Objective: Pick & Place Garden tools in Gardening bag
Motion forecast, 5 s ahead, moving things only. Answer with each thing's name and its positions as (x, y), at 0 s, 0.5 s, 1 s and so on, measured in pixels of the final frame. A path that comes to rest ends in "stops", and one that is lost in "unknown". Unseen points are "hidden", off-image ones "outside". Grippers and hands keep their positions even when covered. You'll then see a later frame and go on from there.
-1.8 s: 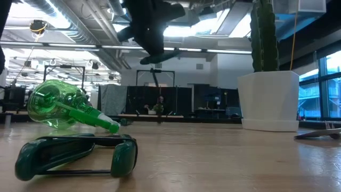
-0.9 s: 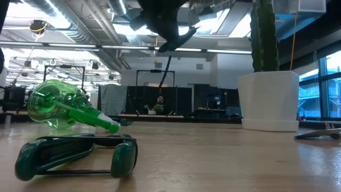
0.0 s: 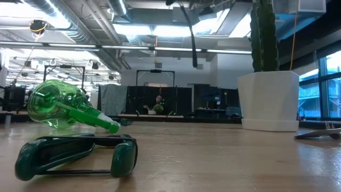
dark green pruning shears with strap: (178, 1) hidden (163, 1) (161, 1) (159, 3) stops

